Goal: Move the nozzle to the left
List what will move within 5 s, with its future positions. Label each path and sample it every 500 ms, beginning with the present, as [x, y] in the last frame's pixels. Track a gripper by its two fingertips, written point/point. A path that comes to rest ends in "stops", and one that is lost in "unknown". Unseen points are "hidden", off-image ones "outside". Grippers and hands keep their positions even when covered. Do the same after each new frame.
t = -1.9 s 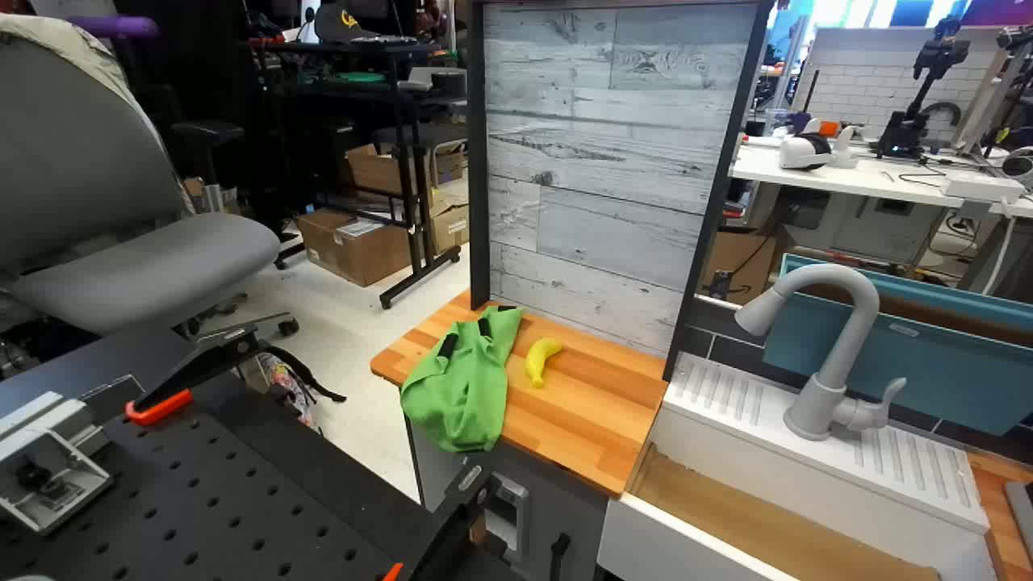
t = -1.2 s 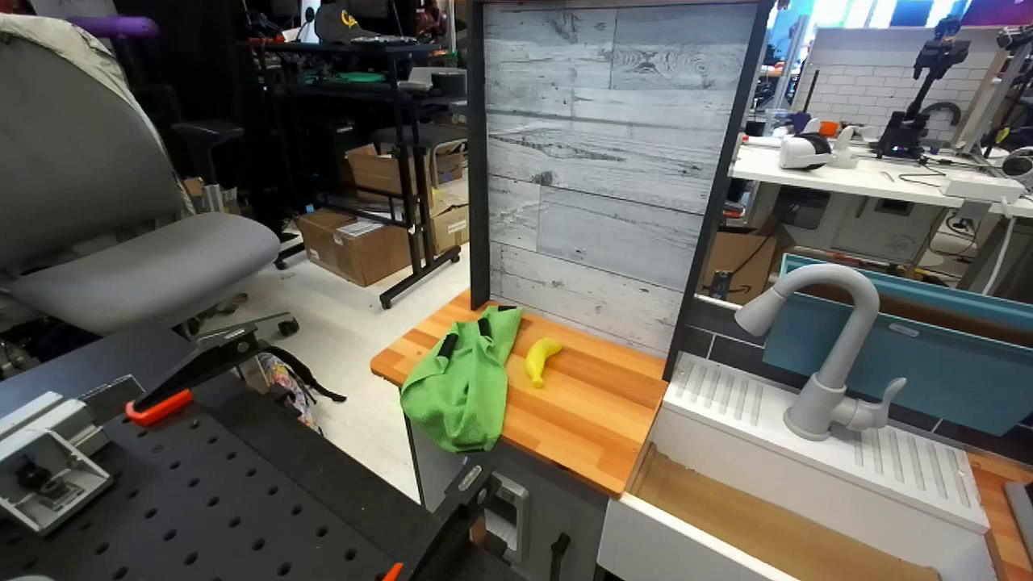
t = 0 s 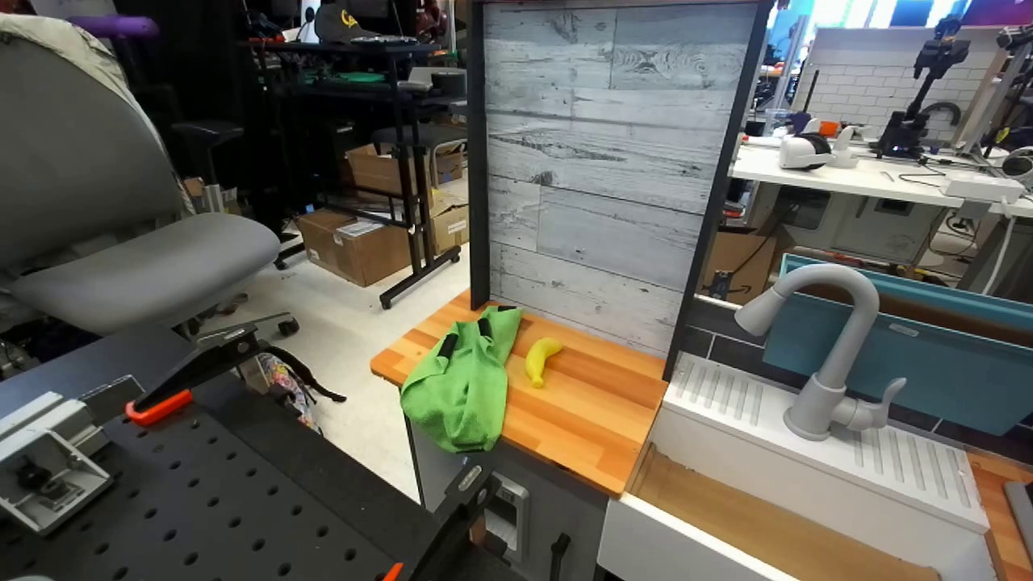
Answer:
gripper: outside outside [670, 66]/[568, 88] [672, 150]/[591, 142] [707, 178]/[623, 163] [762, 202]/[673, 176] [804, 245]/[716, 204] [837, 283]/[755, 230] [841, 294]/[773, 242] [818, 295]/[765, 247] [778, 281]/[740, 239]

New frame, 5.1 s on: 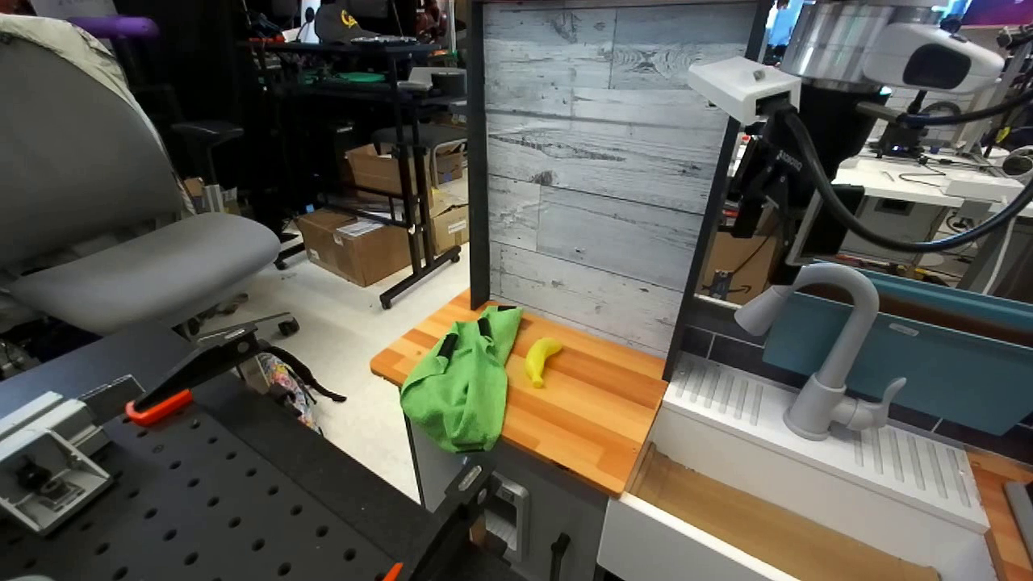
gray toy faucet spout: [823, 315] [823, 315] [823, 315] [825, 316] [823, 318] [825, 322] [827, 327] [832, 333] stops
gripper: [779, 282]/[742, 241] [796, 290]/[763, 248] [805, 295]/[777, 254] [811, 298]/[798, 279] [806, 293]/[798, 283] [814, 299]/[802, 290] [826, 304]/[810, 295] [849, 316]/[827, 307] [860, 320]/[835, 311] [872, 325]/[836, 311] [937, 348]/[835, 311]

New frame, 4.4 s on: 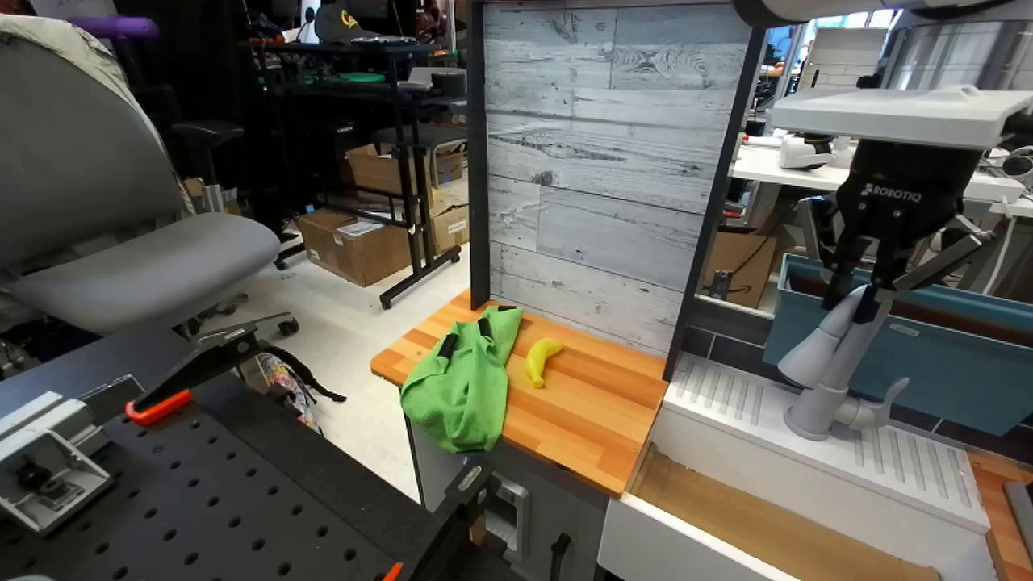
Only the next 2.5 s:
gripper: [863, 322]/[836, 311] [924, 344]/[836, 311] [949, 352]/[834, 312] [956, 345]/[839, 306] [979, 320]/[852, 280] [1003, 289]/[861, 244]

